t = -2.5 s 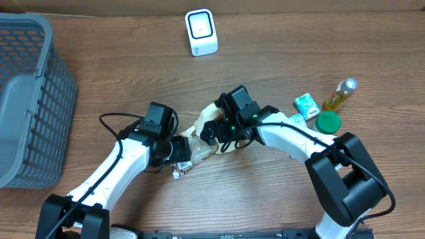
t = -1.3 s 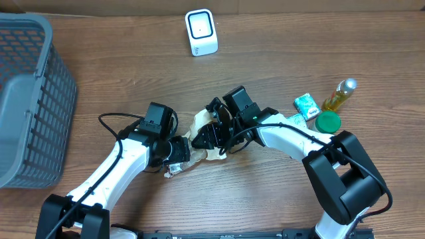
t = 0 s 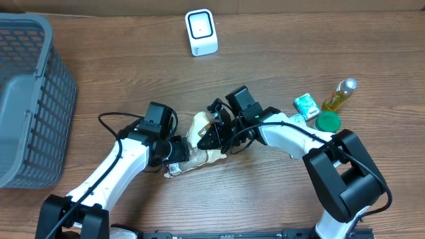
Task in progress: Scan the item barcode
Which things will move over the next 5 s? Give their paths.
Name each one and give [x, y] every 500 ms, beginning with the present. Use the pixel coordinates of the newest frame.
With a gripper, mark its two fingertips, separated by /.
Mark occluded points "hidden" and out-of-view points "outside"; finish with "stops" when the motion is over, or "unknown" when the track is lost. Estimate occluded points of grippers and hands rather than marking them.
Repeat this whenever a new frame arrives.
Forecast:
beige and clear snack pouch: [197, 145] [196, 151] [197, 153] [204, 143] [204, 143] [206, 143] [216, 142] [227, 98] [235, 58] [213, 45] hidden
robot's left gripper: [169, 157]/[187, 154] [146, 113]/[173, 109] [81, 101]/[117, 87] stops
robot's right gripper: [200, 146]/[200, 146] [201, 146]/[201, 146] [210, 148]/[210, 148] [220, 140]/[220, 140] [221, 141]/[221, 141] [221, 141]/[221, 141] [226, 142]/[226, 142] [234, 107]/[234, 107] [243, 63]/[243, 63] [215, 50]/[215, 50] [204, 17]/[204, 17]

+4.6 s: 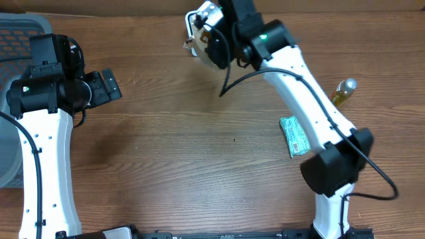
beige and clear snack pouch: [207, 42] hidden hidden hidden [186, 25] [185, 30] [184, 33] [187, 32] [183, 29] [189, 30] [212, 61]
robot's right gripper: [211, 45]/[211, 45] [203, 10]/[203, 10] [199, 17]/[199, 17] [194, 22]/[194, 22] [185, 24]/[185, 24] [185, 36]/[185, 36] [182, 42]/[182, 42] [185, 42]/[185, 42] [181, 37]/[181, 37] [187, 36]/[188, 35] [195, 37]/[195, 36]

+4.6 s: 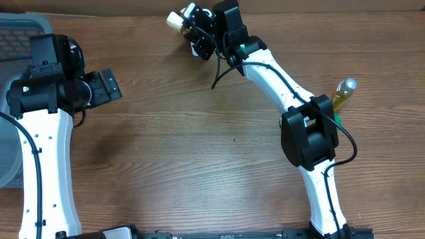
beige and clear snack pouch: [191, 31] [218, 69] [243, 119] [247, 134] [256, 139] [258, 141] [258, 141] [264, 144] [268, 144] [270, 142] [274, 146]
robot's right gripper: [188, 36]/[189, 35] [201, 37]/[202, 36] [240, 117]/[241, 116] [242, 133]/[244, 132] [238, 117]/[267, 106] [236, 99]/[265, 95] [225, 132]/[227, 132] [248, 151]/[248, 151] [252, 147]/[253, 147] [233, 130]/[263, 129] [234, 136]/[265, 136]

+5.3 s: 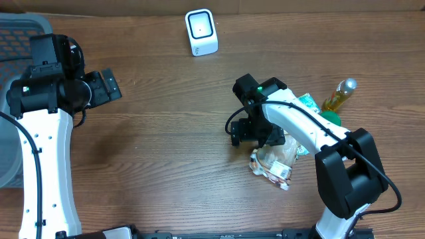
robot's right gripper: [240, 147]/[271, 145] [227, 139]/[257, 139] [226, 111]/[255, 110] [227, 110]/[257, 108] [227, 110]/[257, 108] [227, 109]/[257, 108] [229, 87]/[263, 86] [266, 81]/[305, 77] [340, 153]/[381, 150] [343, 154]/[381, 160] [340, 131]/[374, 128]

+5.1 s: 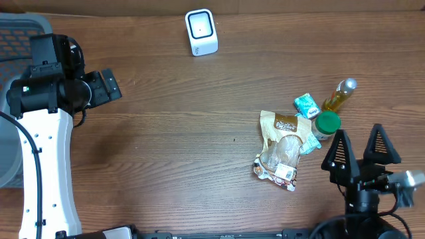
robot's left gripper: [79, 102]/[115, 87] [79, 101]/[114, 87] [79, 102]/[115, 87] [79, 102]/[115, 87] [79, 102]/[115, 87] [79, 101]/[114, 87] [80, 101]/[116, 87] [66, 104]/[107, 89] [87, 159]/[124, 146] [89, 122]/[129, 118] [85, 128]/[129, 133]
robot's right gripper: [344, 131]/[377, 124] [326, 129]/[357, 124] [305, 132]/[334, 134] [297, 136]/[332, 132] stops

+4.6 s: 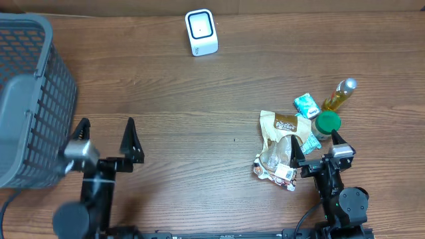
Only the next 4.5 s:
robot's left gripper: [87, 118]/[129, 119] [87, 128]/[130, 133] [105, 130]/[141, 132] [112, 141]/[145, 138] stops

